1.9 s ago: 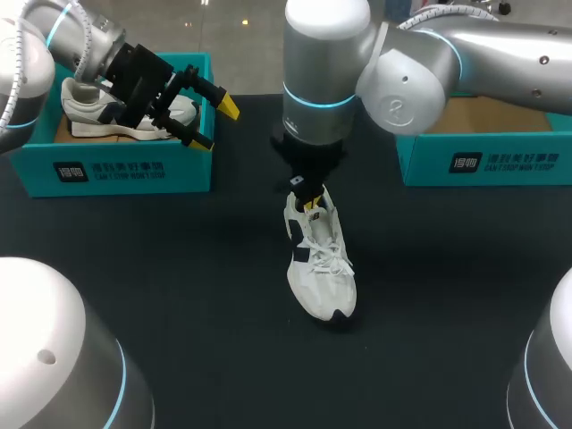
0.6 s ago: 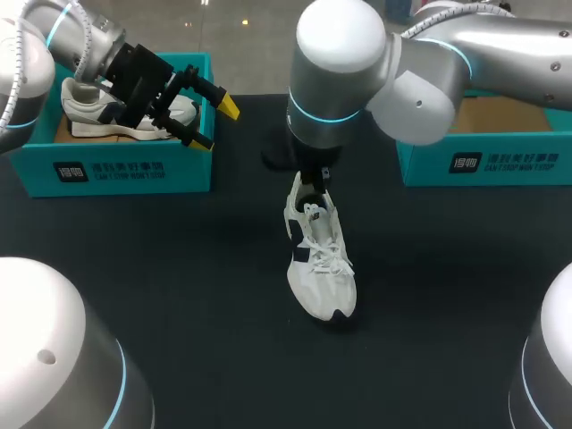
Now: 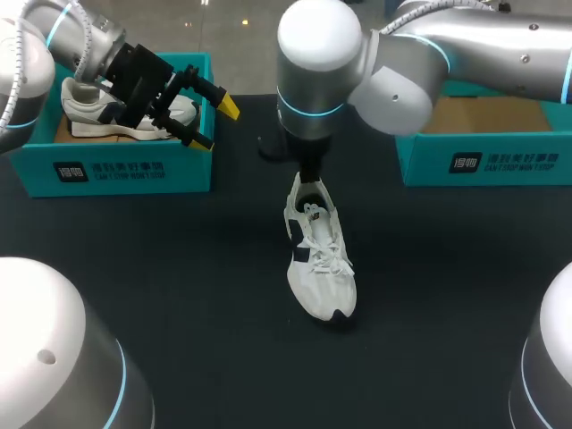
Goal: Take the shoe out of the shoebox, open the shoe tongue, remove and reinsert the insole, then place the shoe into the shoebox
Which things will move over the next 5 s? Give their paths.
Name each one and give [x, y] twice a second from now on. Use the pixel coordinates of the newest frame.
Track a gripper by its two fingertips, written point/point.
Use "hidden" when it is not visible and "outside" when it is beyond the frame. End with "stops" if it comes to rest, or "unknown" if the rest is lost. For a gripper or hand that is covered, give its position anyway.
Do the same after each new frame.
white sneaker with black logo: [320, 251] [320, 251] [320, 251] [322, 251] [327, 250] [332, 239] [347, 194] [352, 168] [354, 163] [417, 128] [472, 103]
robot's right gripper: [305, 179]/[301, 159] [309, 186]/[302, 163] [310, 191]/[304, 171] [310, 197]/[304, 178] [309, 194]/[307, 186] [313, 177]/[312, 171] [324, 132]/[322, 126] [328, 100]/[326, 94] [327, 100]/[325, 94] [382, 76]/[379, 71] [448, 52]/[447, 48]

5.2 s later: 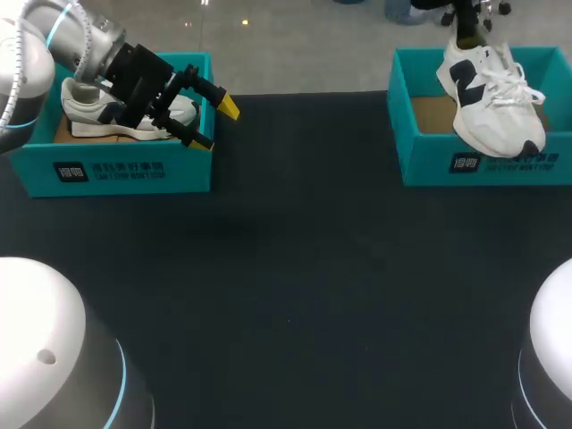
white sneaker with black logo: [492, 96] [513, 101] [519, 102] [556, 100] [570, 99] [557, 96] [535, 79] [515, 65] [506, 62] [501, 77] [498, 94]
robot's right gripper: [463, 46]/[461, 41] [480, 47]/[478, 42] [484, 48]/[482, 43] [530, 48]/[528, 44] [561, 55]/[559, 50] [570, 55]/outside outside outside outside outside [565, 99]/[570, 99]

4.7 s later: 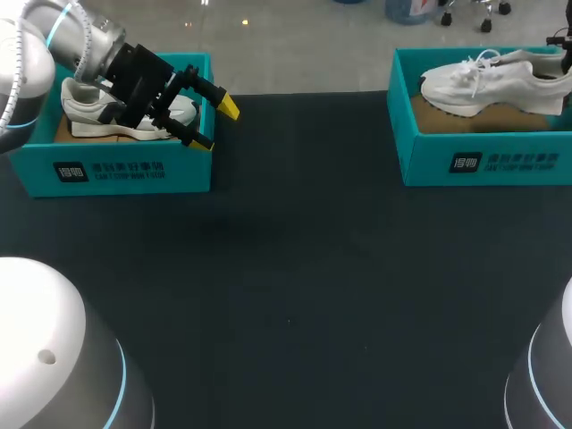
white sneaker with black logo: [500, 85] [496, 100] [493, 114] [491, 126] stops
robot's left gripper: [235, 117]/[213, 146] [235, 117]/[213, 146] [235, 117]/[213, 146] [235, 117]/[213, 146] [235, 117]/[213, 146] [235, 117]/[213, 146] [235, 117]/[213, 146] [227, 113]/[202, 141] [193, 91]/[162, 112] [154, 79]/[114, 87] [130, 76]/[84, 77]
robot's right gripper: [570, 85]/outside [564, 107]/[570, 107] [553, 130]/[560, 129] [547, 137]/[560, 137] [534, 120]/outside [532, 90]/outside [543, 75]/outside stops

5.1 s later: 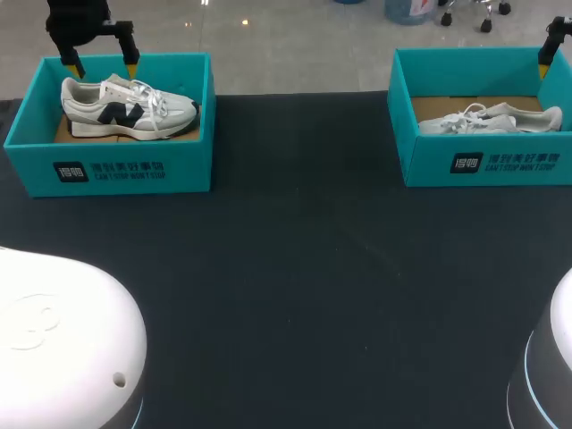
robot's left gripper: [130, 77]/[85, 78] [128, 78]/[82, 78] [97, 84]/[50, 80] [72, 80]/[27, 78] [70, 79]/[27, 77] [70, 79]/[29, 77] [78, 77]/[38, 75] [73, 84]/[55, 82] [75, 87]/[53, 84] [77, 96]/[56, 94] [80, 105]/[57, 103]

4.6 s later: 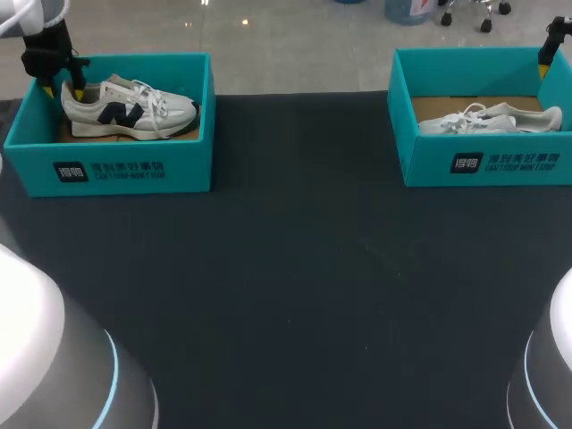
white sneaker with black logo: [128, 110] [128, 110] [129, 110] [124, 96] [117, 76] [105, 46] [97, 17] [96, 16] [96, 17] [97, 19] [112, 21]
robot's left gripper: [78, 98]/[56, 96] [81, 107]/[58, 105] [79, 112]/[63, 110] [70, 106]/[63, 106] [56, 79]/[48, 78] [40, 46]/[32, 45] [30, 17]/[22, 16] [27, 15]/[18, 15] [26, 17]/[18, 16] [26, 17]/[18, 16] [44, 16]/[35, 14]

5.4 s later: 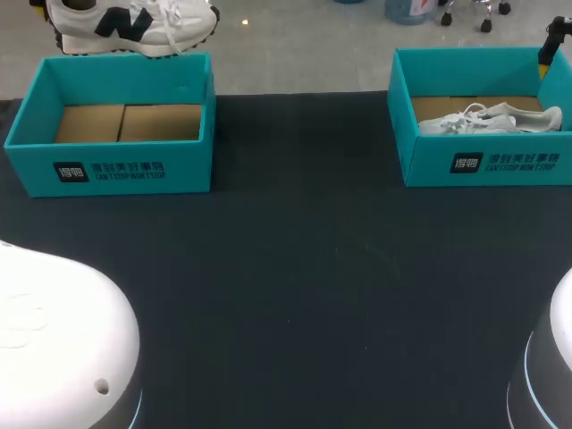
white sneaker with black logo: [131, 22] [156, 28] [159, 31] [180, 41] [201, 50] [241, 74] [286, 101] [307, 132] [312, 166] [317, 200] [315, 225]
robot's left gripper: [56, 19]/[47, 17] [80, 26]/[71, 24] [81, 28]/[71, 26] [92, 34]/[83, 33] [118, 53]/[107, 52] [169, 76]/[158, 75] [209, 105]/[199, 104] [226, 133]/[216, 132] [239, 154]/[229, 153] [238, 199]/[228, 198] [233, 234]/[225, 233]

